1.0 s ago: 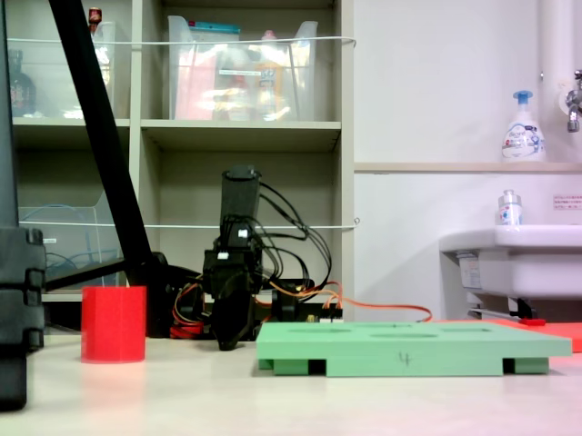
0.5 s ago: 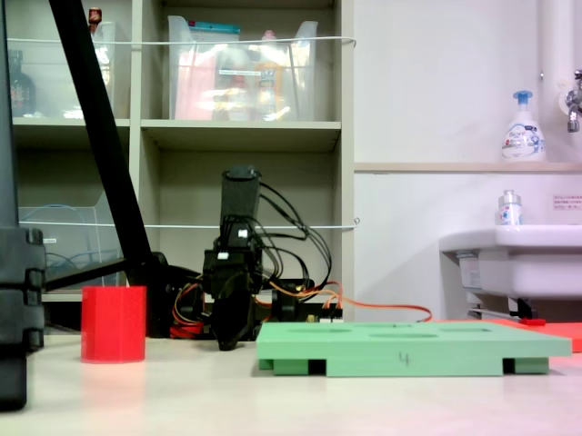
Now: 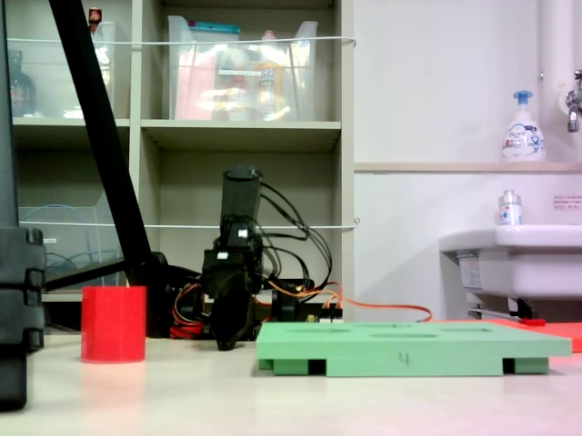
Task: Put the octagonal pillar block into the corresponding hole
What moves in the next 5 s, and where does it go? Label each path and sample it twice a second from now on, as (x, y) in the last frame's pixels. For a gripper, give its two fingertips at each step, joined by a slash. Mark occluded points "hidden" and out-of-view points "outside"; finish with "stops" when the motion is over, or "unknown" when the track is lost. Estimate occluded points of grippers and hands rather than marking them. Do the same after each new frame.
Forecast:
red octagonal pillar block: (114, 324) (114, 324) (114, 324) (114, 324) (113, 324) (113, 324) (122, 317) (156, 293) (228, 271) (290, 276) (314, 288)
black robot gripper: (224, 346)/(226, 349) (170, 324)/(224, 348) (150, 305)/(213, 327) (109, 268)/(186, 295) (70, 273)/(158, 307) (65, 304)/(151, 329) (81, 296)/(160, 315) (122, 273)/(197, 289) (198, 253)/(269, 265) (261, 258)/(330, 266) (283, 271)/(355, 275)

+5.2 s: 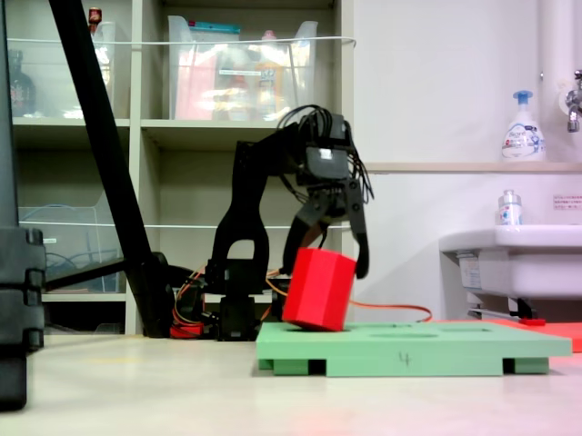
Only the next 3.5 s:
red octagonal pillar block: (319, 290) (325, 300) (324, 313) (321, 323) stops
black robot gripper: (287, 273)/(360, 277) (293, 282)/(366, 289) (283, 280)/(365, 298) (266, 266)/(348, 294) (238, 243)/(264, 254) (229, 257)/(232, 260) (231, 294)/(234, 297) (233, 332)/(236, 334)

